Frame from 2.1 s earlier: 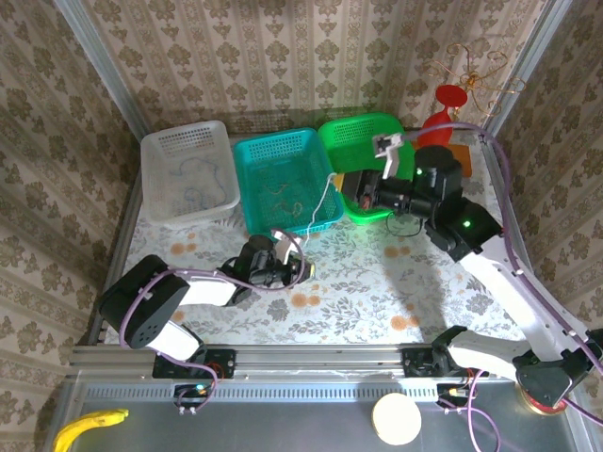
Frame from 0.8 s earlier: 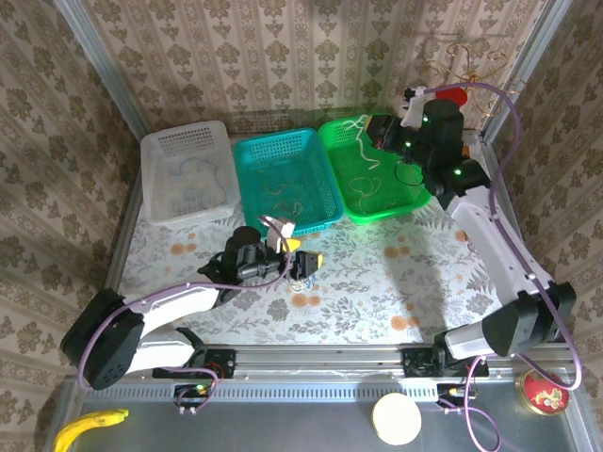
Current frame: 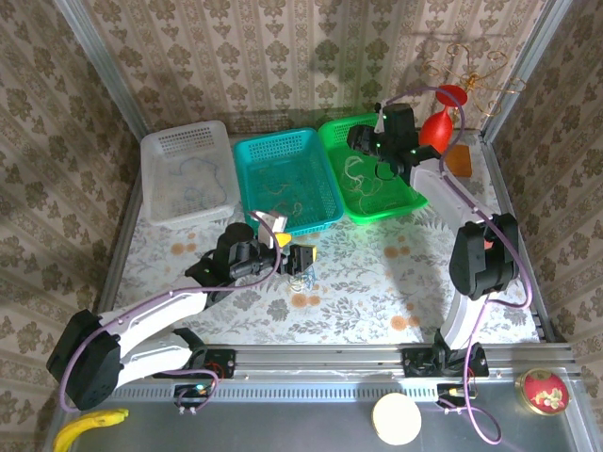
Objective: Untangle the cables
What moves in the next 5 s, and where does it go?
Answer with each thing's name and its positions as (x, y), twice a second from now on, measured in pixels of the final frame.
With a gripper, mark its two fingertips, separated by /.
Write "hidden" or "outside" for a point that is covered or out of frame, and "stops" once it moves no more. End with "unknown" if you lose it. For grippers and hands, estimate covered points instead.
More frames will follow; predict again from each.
blue cable: (307, 279) (307, 279) (307, 279) (307, 279) (307, 279) (307, 279) (312, 261) (315, 253) (317, 247) (319, 242) (322, 242)
yellow-orange cable: (299, 281) (299, 281) (299, 281) (299, 281) (299, 281) (299, 281) (305, 261) (310, 254) (313, 251) (317, 250) (320, 257)
white cable: (300, 281) (300, 281) (300, 281) (300, 281) (300, 281) (300, 281) (306, 262) (310, 255) (314, 252) (318, 251) (321, 257)
robot's left gripper: (292, 237)/(314, 248) (285, 239)/(310, 247) (266, 240)/(291, 240) (250, 226)/(275, 221) (252, 220)/(278, 216) (253, 221)/(279, 217) (265, 248)/(290, 247) (288, 260)/(313, 265) (290, 259)/(316, 264) (287, 261)/(312, 267) (285, 253)/(309, 260)
robot's right gripper: (353, 134)/(368, 138) (353, 144)/(368, 147) (336, 236)/(350, 237) (322, 277)/(335, 277) (314, 276)/(325, 275) (314, 275)/(314, 275) (318, 255)/(319, 255) (320, 254)/(320, 254) (319, 249)/(320, 249) (324, 229)/(324, 229) (325, 230)/(326, 230)

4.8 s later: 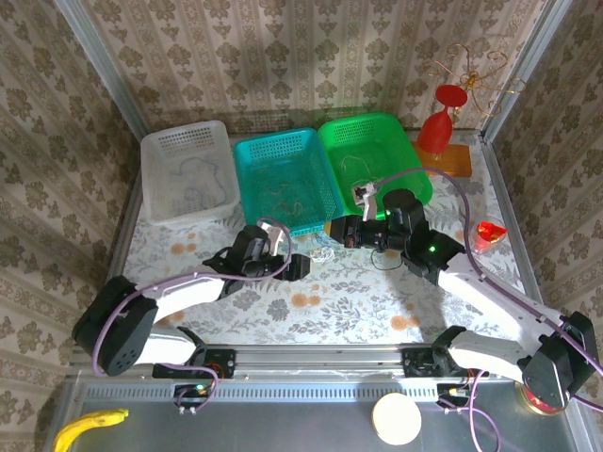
blue cable: (321, 240) (322, 245) (318, 248) (327, 219) (331, 210) (329, 230) (322, 245) (320, 234) (323, 215) (328, 207) (329, 208)
yellow-orange cable: (320, 254) (320, 260) (318, 262) (334, 236) (340, 228) (332, 247) (320, 264) (319, 269) (321, 273) stops
white cable: (321, 254) (321, 261) (318, 263) (334, 236) (341, 228) (333, 248) (320, 265) (318, 271) stops
robot's left gripper: (284, 257)/(309, 263) (292, 251)/(314, 260) (307, 246)/(327, 256) (312, 263)/(316, 264) (308, 264)/(316, 267) (305, 247)/(319, 258) (313, 242)/(327, 255) (320, 265)/(322, 266) (318, 268)/(321, 270) (318, 272)/(319, 273) (318, 273)/(319, 273)
robot's right gripper: (325, 228)/(326, 228) (325, 233)/(326, 233) (321, 239)/(322, 239) (336, 201)/(336, 201) (341, 185)/(341, 185) (337, 214)/(337, 214) (325, 234)/(325, 234) (323, 225)/(323, 225) (335, 194)/(335, 194) (345, 177)/(345, 177) (359, 156)/(359, 156)

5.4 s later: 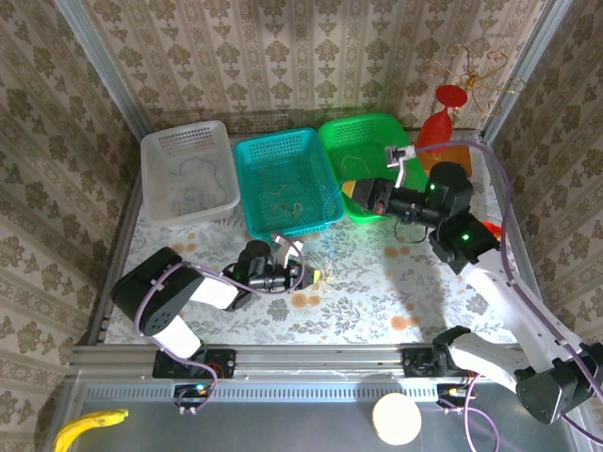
blue cable: (330, 208) (329, 219) (329, 231) (328, 238) (327, 240) (325, 237) (325, 233) (328, 230) (327, 215) (321, 193) (206, 174)
yellow-orange cable: (325, 274) (325, 273) (325, 272) (324, 272) (324, 272) (323, 271) (323, 273) (323, 275) (327, 285) stops
white cable: (320, 270) (319, 269) (318, 269) (318, 268) (318, 268) (316, 268) (317, 270) (318, 273) (323, 283) stops
robot's left gripper: (316, 271)/(319, 273) (304, 261)/(316, 271) (304, 234)/(318, 248) (314, 227)/(328, 240) (325, 220)/(326, 221) (325, 215)/(325, 215) (329, 213)/(329, 213) (336, 213)/(336, 213) (330, 196)/(331, 197) (303, 171)/(303, 171) (198, 146)/(199, 145)
robot's right gripper: (344, 186)/(344, 186) (343, 205)/(344, 206) (337, 210)/(337, 210) (332, 215)/(332, 215) (328, 217)/(331, 218) (341, 243)/(355, 239) (332, 250)/(345, 242) (313, 249)/(318, 245) (327, 266)/(329, 265) (333, 271)/(340, 269) (330, 257)/(344, 252)

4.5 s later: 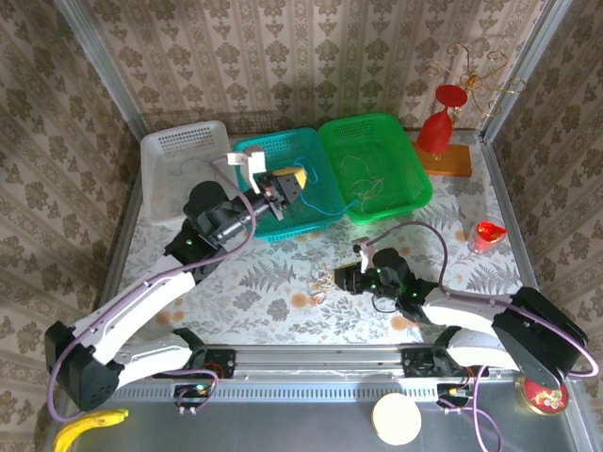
blue cable: (321, 193) (206, 174) (193, 184) (203, 187) (208, 188) stops
yellow-orange cable: (329, 286) (331, 285) (331, 285) (331, 285) (331, 285) (331, 285) (331, 285) (331, 285) (331, 285) (330, 281) (328, 272)
robot's left gripper: (304, 171)/(304, 171) (200, 146)/(200, 145) (168, 151)/(174, 147) (161, 156)/(185, 143) (208, 164)/(236, 161) (264, 221)/(292, 227) (284, 228)/(312, 235) (284, 227)/(312, 232) (283, 226)/(311, 231) (282, 225)/(310, 230) (292, 223)/(316, 234)
robot's right gripper: (334, 271)/(340, 269) (330, 257)/(344, 252) (331, 252)/(346, 248) (336, 252)/(352, 249) (344, 251)/(360, 249) (359, 233)/(374, 234) (360, 277)/(370, 277) (350, 289)/(360, 288) (345, 286)/(355, 285) (348, 281)/(349, 281) (336, 248)/(337, 247)

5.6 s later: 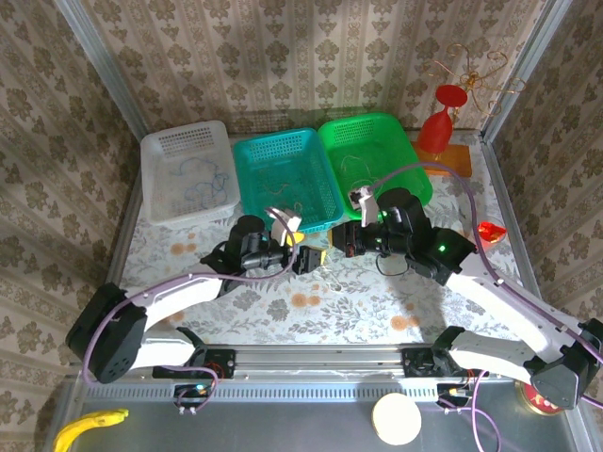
yellow-orange cable: (327, 264) (327, 262) (315, 221) (288, 178) (287, 170) (283, 179) (279, 188) stops
white cable: (328, 275) (330, 274) (323, 273) (316, 285) stops
robot's left gripper: (305, 236)/(324, 252) (323, 237)/(336, 249) (322, 257)/(326, 260) (314, 252)/(323, 259) (260, 220)/(283, 228) (243, 217)/(266, 217) (245, 218)/(268, 216) (261, 227)/(284, 228) (270, 238)/(296, 241) (278, 243)/(304, 247) (284, 242)/(309, 247)
robot's right gripper: (328, 235)/(329, 234) (324, 232)/(325, 232) (329, 186)/(329, 185) (324, 156)/(324, 156) (305, 154)/(306, 155) (280, 156)/(281, 157) (281, 153)/(293, 156) (310, 188)/(322, 189) (332, 252)/(345, 251) (343, 278)/(355, 277) (337, 287)/(347, 286)

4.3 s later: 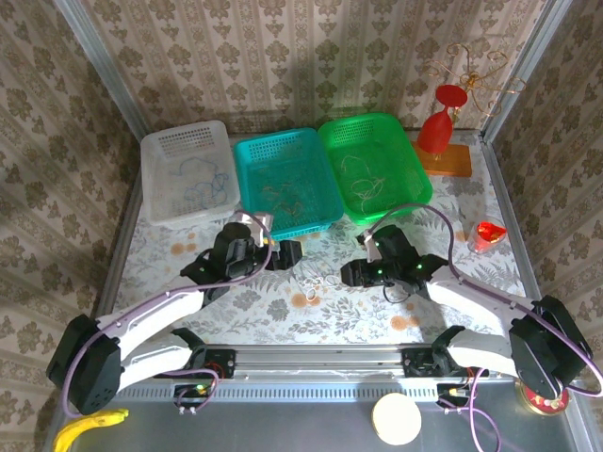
white cable: (316, 285) (316, 285) (316, 285) (315, 282) (315, 269) (319, 261) (318, 257) (320, 250) (323, 246) (321, 258) (318, 268)
robot's left gripper: (275, 242)/(301, 245) (282, 244)/(308, 248) (284, 242)/(310, 246) (284, 242)/(310, 246) (286, 241)/(311, 249) (296, 245)/(318, 257) (310, 257)/(329, 271) (321, 259)/(321, 259) (306, 268)/(307, 268) (305, 264)/(309, 267) (306, 258)/(306, 258)
robot's right gripper: (342, 275)/(355, 273) (339, 285)/(350, 284) (335, 287)/(344, 286) (336, 285)/(336, 285) (331, 255)/(332, 254) (334, 250)/(334, 250) (333, 249)/(334, 249) (337, 239)/(338, 238) (367, 194)/(368, 194) (366, 173)/(367, 173) (353, 204)/(356, 204)

